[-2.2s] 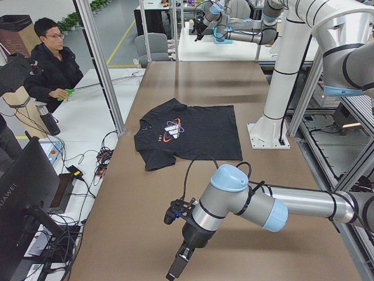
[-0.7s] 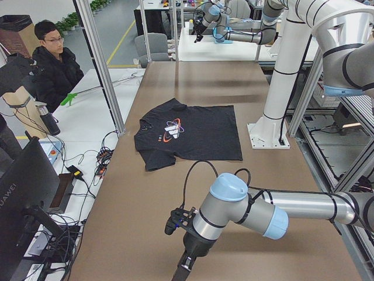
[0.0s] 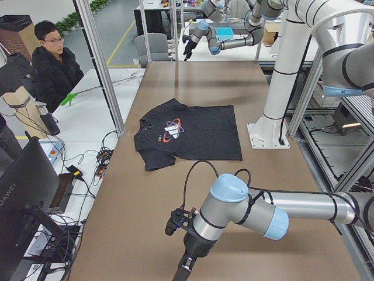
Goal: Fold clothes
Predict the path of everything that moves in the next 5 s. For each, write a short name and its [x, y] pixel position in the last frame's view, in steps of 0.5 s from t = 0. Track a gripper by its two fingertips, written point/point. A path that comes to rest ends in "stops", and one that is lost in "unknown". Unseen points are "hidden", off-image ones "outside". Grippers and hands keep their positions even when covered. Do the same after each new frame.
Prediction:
left gripper: [175, 280]/[177, 280] [172, 280]/[174, 280] stops
right gripper: [185, 61]/[187, 60] [179, 79]/[181, 78] [176, 94]/[178, 93] [176, 100]/[178, 98] [175, 99]/[176, 98] [174, 98]/[175, 98] [170, 101]/[172, 101] [169, 105]/[170, 105] [169, 109]/[171, 109] [174, 111]/[176, 111] [180, 113]/[182, 112]

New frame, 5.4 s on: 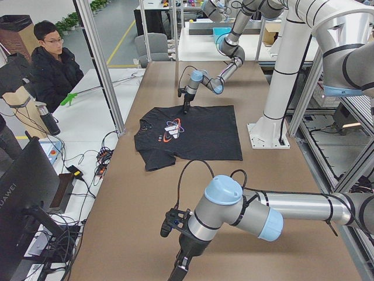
left gripper: [170, 280]/[172, 280] [168, 277]/[170, 275] [164, 269]/[167, 266] [148, 223]/[150, 220] [140, 191]/[141, 188] [142, 180]/[143, 176] [144, 174]/[144, 170] [145, 174]/[145, 171] [146, 173]/[146, 171] [146, 172]/[146, 170] [145, 170]/[145, 169]
right gripper: [185, 114]/[186, 113] [192, 109]/[194, 108] [198, 105]/[200, 104] stops

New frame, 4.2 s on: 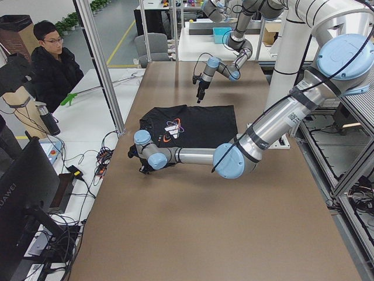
left gripper: [146, 173]/[146, 171] [145, 171]/[145, 170] [145, 169]/[146, 168] [152, 164]/[152, 163] [158, 160]/[159, 158] [161, 148]/[162, 147] [163, 136]/[164, 135] [165, 138]/[166, 136] [167, 140]/[168, 137] [167, 142]/[167, 138] [179, 145]/[179, 141]
right gripper: [198, 103]/[200, 102] [198, 103]/[200, 102] [198, 104]/[200, 102] [198, 104]/[201, 103] [199, 104]/[201, 103] [199, 105]/[201, 104] [199, 105]/[202, 104] [199, 106]/[202, 105] [199, 106]/[202, 105] [200, 106]/[203, 105] [207, 106]/[210, 105]

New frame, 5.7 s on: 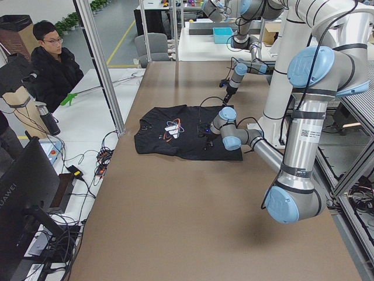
left gripper: [205, 150]/[208, 147] [205, 150]/[208, 147] [208, 151]/[212, 148] [218, 154]/[222, 151] [228, 157]/[232, 154] [233, 159]/[237, 156] [239, 160]/[242, 158] [244, 162]/[247, 160] [243, 161]/[246, 159] [243, 159]/[244, 158] [238, 155]/[239, 154]
right gripper: [223, 106]/[225, 105] [228, 106]/[230, 105] [232, 106]/[234, 105] [233, 105]/[234, 104] [233, 104]/[234, 104] [233, 104]/[234, 104] [233, 104]/[234, 104] [233, 104]/[234, 104] [233, 104]/[234, 104] [233, 104]/[234, 104] [230, 103]/[231, 102]

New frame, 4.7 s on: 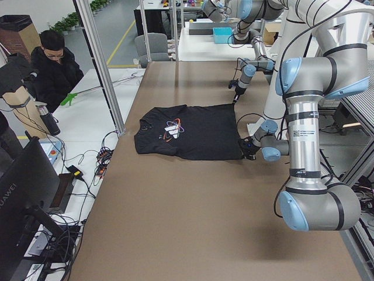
black printed T-shirt: [189, 132] [188, 132] [187, 132] [185, 132] [179, 131] [174, 130] [172, 129] [170, 129] stops
left gripper: [243, 159]/[244, 158] [236, 153]/[237, 152] [229, 147]/[231, 147] [221, 142]/[223, 141] [203, 140]/[204, 140] [185, 138]/[186, 138] [169, 139]/[171, 138] [156, 140]/[158, 140] [150, 144]/[152, 144] [148, 146]/[152, 145] [148, 148]/[152, 145]
right gripper: [233, 104]/[234, 104] [228, 102]/[230, 101] [224, 99]/[225, 99] [218, 96]/[219, 96] [202, 91]/[203, 91] [187, 85]/[188, 85] [178, 89]/[179, 89] [171, 92]/[172, 92] [168, 95]/[169, 95] [172, 97]/[174, 97] [177, 99]/[179, 98]

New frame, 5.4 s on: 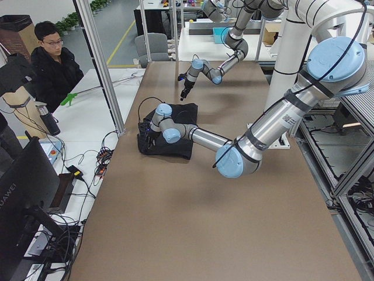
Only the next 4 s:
black printed T-shirt: [169, 131] [169, 131] [169, 131] [169, 131] [172, 130] [189, 127] [207, 124] [212, 123] [212, 123]
left gripper: [147, 149]/[153, 146] [148, 149]/[154, 146] [148, 149]/[155, 146] [149, 149]/[155, 146] [149, 148]/[156, 145] [149, 148]/[156, 145] [149, 148]/[157, 145] [163, 147]/[170, 144] [180, 145]/[187, 144]
right gripper: [181, 101]/[183, 99] [185, 102]/[187, 101] [190, 104]/[192, 103] [194, 105]/[196, 105] [201, 102]/[202, 102] [220, 102]/[222, 101] [241, 103]/[243, 101] [239, 103]/[243, 102] [232, 104]/[236, 102]

